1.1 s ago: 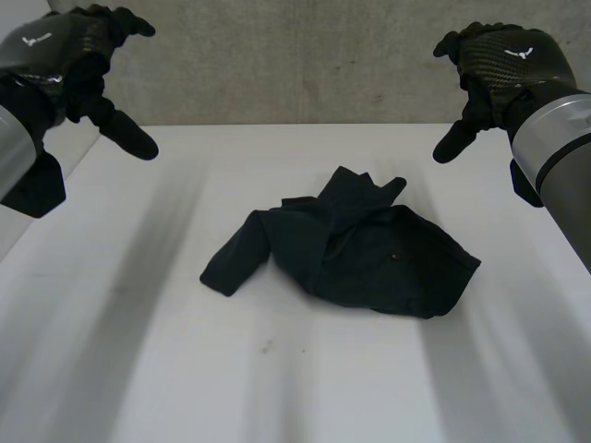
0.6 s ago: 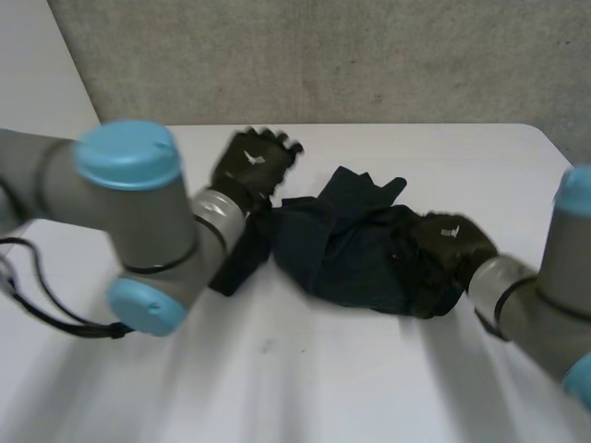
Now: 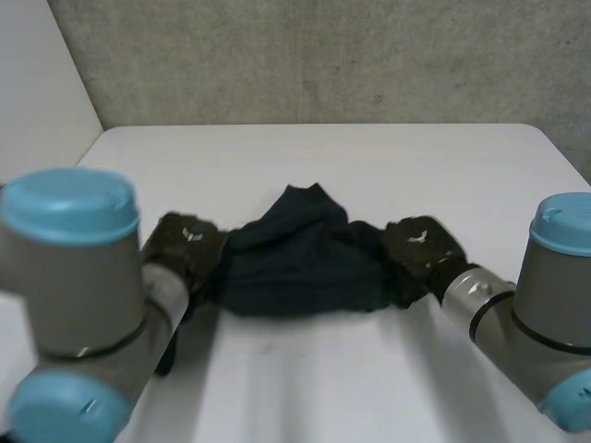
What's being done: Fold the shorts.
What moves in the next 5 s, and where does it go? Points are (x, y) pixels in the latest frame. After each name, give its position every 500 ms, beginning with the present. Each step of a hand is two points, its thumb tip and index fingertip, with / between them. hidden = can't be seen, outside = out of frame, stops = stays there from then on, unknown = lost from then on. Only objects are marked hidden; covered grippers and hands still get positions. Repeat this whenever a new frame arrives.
dark shorts: (294, 267) (285, 318) (282, 311) (284, 195) (283, 129) (268, 236) (268, 236) (267, 236) (268, 237) (286, 224) (305, 211)
left gloved robot hand: (209, 288)/(226, 243) (188, 261)/(229, 181) (279, 237)/(301, 187) (264, 205)/(277, 172) outside (165, 301)/(172, 230) (186, 318)/(206, 251) (178, 279)/(190, 228) (147, 281)/(163, 225) (154, 260)/(169, 201) (160, 239)/(174, 177)
right gloved robot hand: (402, 304)/(380, 248) (404, 293)/(355, 218) (415, 282)/(395, 226) (412, 172)/(396, 143) (410, 158)/(385, 122) (371, 313)/(339, 259) (367, 314)/(341, 255) (371, 292)/(346, 255) (393, 292)/(359, 254) (395, 275)/(363, 237) (397, 257)/(368, 219)

